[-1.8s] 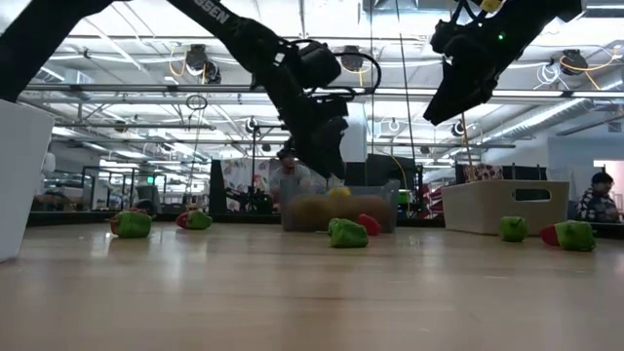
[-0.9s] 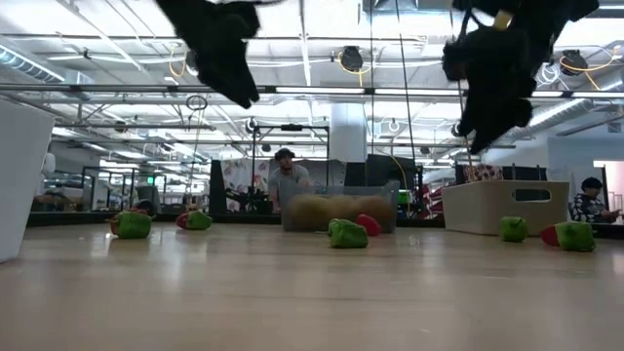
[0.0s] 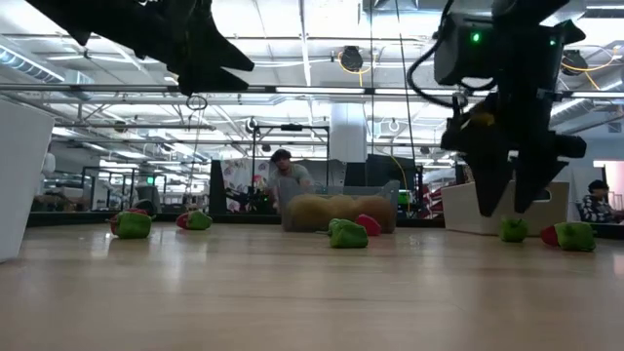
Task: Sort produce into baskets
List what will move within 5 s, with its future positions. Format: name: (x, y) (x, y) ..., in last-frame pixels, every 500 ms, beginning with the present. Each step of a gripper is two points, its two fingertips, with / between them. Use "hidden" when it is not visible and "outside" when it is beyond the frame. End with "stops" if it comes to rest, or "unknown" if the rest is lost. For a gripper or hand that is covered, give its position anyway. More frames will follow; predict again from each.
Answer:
green toy pepper: (513, 229) (513, 229) (513, 229) (485, 195) (457, 161) hidden hidden hidden hidden hidden hidden
robot's left gripper: (249, 85)/(252, 65) (246, 90)/(250, 70) (246, 89)/(249, 69) (246, 90)/(250, 69) (245, 92)/(248, 72) (245, 93)/(249, 73) (244, 94)/(248, 74) (233, 103)/(235, 87) (204, 119)/(214, 115) (187, 124)/(199, 129) (179, 131)/(189, 139)
robot's right gripper: (487, 215)/(518, 212) (489, 234)/(520, 228) (494, 244)/(512, 241) (477, 219)/(485, 219) (437, 164)/(443, 163) (466, 176)/(472, 173) (470, 179)/(482, 173) (453, 169)/(467, 165) (371, 123)/(384, 127) (246, 79)/(254, 86) (139, 145)/(152, 143)

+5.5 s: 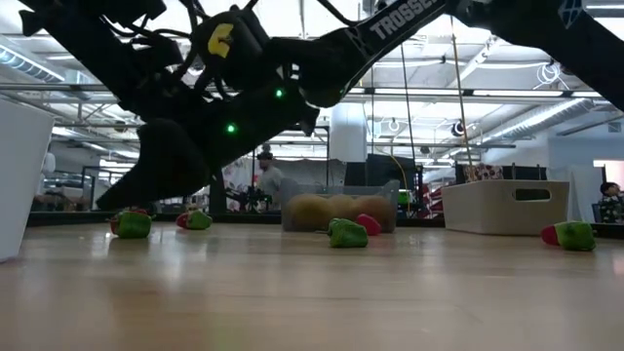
green toy pepper: (133, 225) (121, 226) (109, 227) (102, 228) (102, 228) (106, 224) (192, 149) (325, 91) hidden hidden hidden
robot's left gripper: (180, 131)/(190, 138) (180, 130)/(191, 137) (180, 130)/(191, 137) (180, 130)/(191, 137) (181, 130)/(191, 137) (181, 130)/(191, 137) (181, 130)/(191, 137) (182, 129)/(193, 136) (183, 129)/(195, 134) (194, 136)/(210, 136) (212, 155)/(218, 145)
robot's right gripper: (106, 201)/(121, 195) (118, 217)/(132, 209) (115, 226)/(130, 219) (109, 228)/(125, 222) (94, 218)/(113, 213) (95, 237)/(112, 234) (151, 150)/(159, 154) (326, 90)/(326, 95) (435, 117)/(437, 120) (496, 174)/(499, 174) (502, 181)/(505, 179)

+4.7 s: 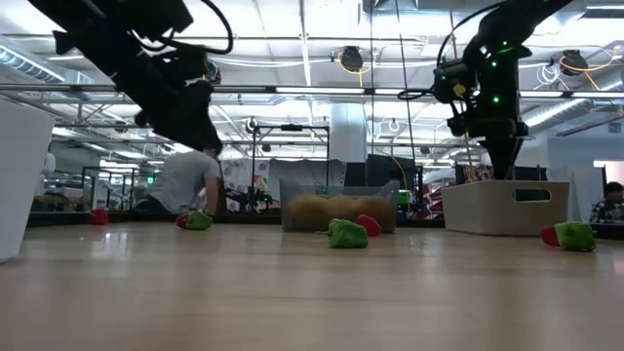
green toy pepper: (199, 220) (199, 220) (199, 220) (199, 220) (199, 220) (199, 220) (197, 221) (215, 206) (324, 115) (388, 114) (440, 136)
robot's left gripper: (206, 149)/(222, 147) (202, 145)/(206, 135) (203, 153)/(200, 155) (212, 195)/(202, 201) (216, 211)/(206, 215) (206, 228)/(195, 232) (202, 229)/(194, 232) (221, 204)/(218, 204) (338, 103)/(339, 99) (439, 111)/(446, 104) (494, 130)/(504, 125)
robot's right gripper: (501, 180)/(504, 179) (502, 181)/(505, 178) (465, 135)/(472, 137) (418, 88)/(418, 102) (389, 71)/(386, 83) (381, 67)/(377, 81) (382, 67)/(378, 82) (398, 88)/(394, 101) (410, 51)/(406, 67) (423, 0)/(419, 19) (421, 4)/(419, 22)

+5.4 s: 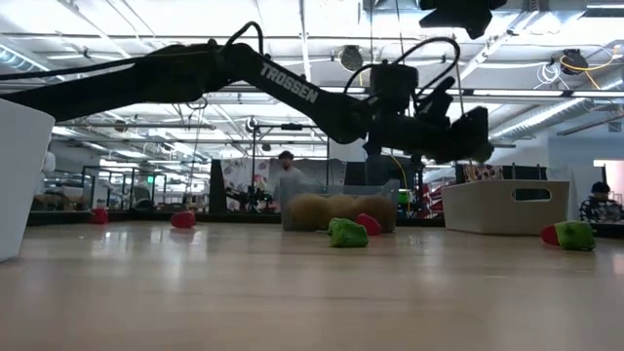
green toy pepper: (482, 154) (484, 175) hidden hidden hidden hidden hidden hidden hidden hidden hidden
green toy pepper: (575, 236) (575, 236) (575, 236) (575, 236) (575, 236) (576, 236) (579, 236) (582, 237) (583, 237) (559, 206) (517, 164)
robot's left gripper: (490, 146)/(500, 142) (484, 150)/(499, 146) (466, 166)/(486, 164) (369, 151)/(375, 156) (289, 78)/(292, 79) (260, 70)/(261, 64) (281, 85)/(281, 78) (277, 97)/(278, 92) stops
robot's right gripper: (419, 9)/(418, 25) (419, 10)/(418, 26) (421, 7)/(421, 24) (424, 0)/(423, 19) (425, 6)/(420, 32) (486, 101)/(473, 122) (590, 180)/(547, 186) (611, 230)/(557, 229) (620, 260)/(566, 255) (571, 221)/(546, 221) (528, 153)/(514, 154)

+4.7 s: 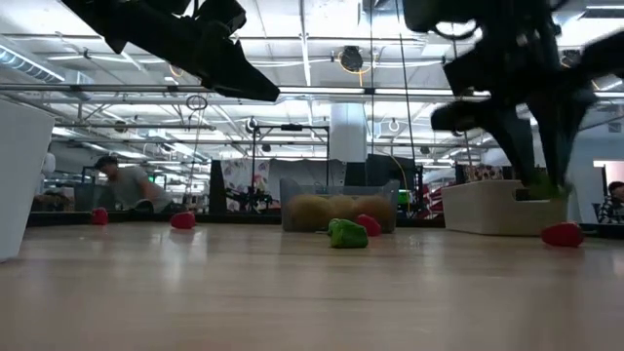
green toy pepper: (545, 186) (499, 149) (479, 149) hidden hidden hidden hidden hidden hidden hidden hidden
green toy pepper: (348, 234) (348, 234) (348, 234) (348, 234) (348, 234) (348, 234) (348, 234) (347, 234) (346, 234) (352, 234) (363, 235)
robot's right gripper: (551, 188)/(533, 190) (505, 147)/(494, 147) (473, 148)/(467, 147) (480, 156)/(474, 153) (461, 148)/(457, 154) (423, 120)/(413, 131) (375, 106)/(359, 117) (363, 182)/(340, 190) (347, 241)/(328, 237) (348, 252)/(337, 249) (393, 185)/(385, 188)

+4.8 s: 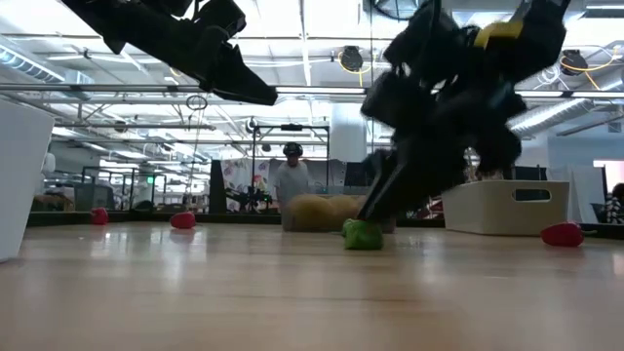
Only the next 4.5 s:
green toy pepper: (363, 235) (364, 235) (364, 235) (364, 235) (364, 235) (368, 236) (370, 236) (370, 236) (373, 236) (418, 182)
robot's right gripper: (366, 224)/(357, 225) (417, 134)/(412, 137) (371, 176)/(356, 180) (363, 234)/(339, 237) (365, 244)/(350, 245) (372, 160)/(369, 162) (369, 194)/(356, 199) (375, 241)/(354, 239) (367, 246)/(359, 245) (404, 173)/(400, 175)

